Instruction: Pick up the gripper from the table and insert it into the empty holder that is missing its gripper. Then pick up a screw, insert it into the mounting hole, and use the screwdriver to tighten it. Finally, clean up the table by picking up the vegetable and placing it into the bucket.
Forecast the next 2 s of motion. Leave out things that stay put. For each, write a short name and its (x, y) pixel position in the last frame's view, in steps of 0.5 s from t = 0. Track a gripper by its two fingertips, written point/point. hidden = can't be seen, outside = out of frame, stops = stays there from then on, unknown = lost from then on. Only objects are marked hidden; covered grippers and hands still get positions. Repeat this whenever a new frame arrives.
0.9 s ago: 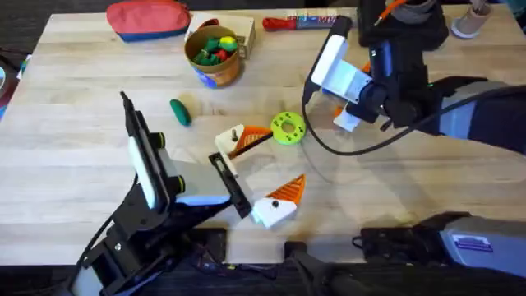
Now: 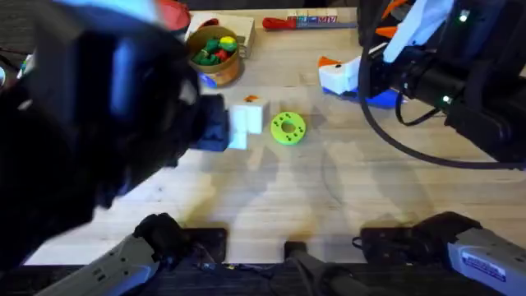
green toy cucumber: hidden (181, 112) (181, 112) (180, 88) (179, 64)
left gripper: (200, 76)/(257, 97) (203, 89)/(162, 120) (203, 95)/(170, 118) (197, 74)/(171, 91) (191, 53)/(173, 63)

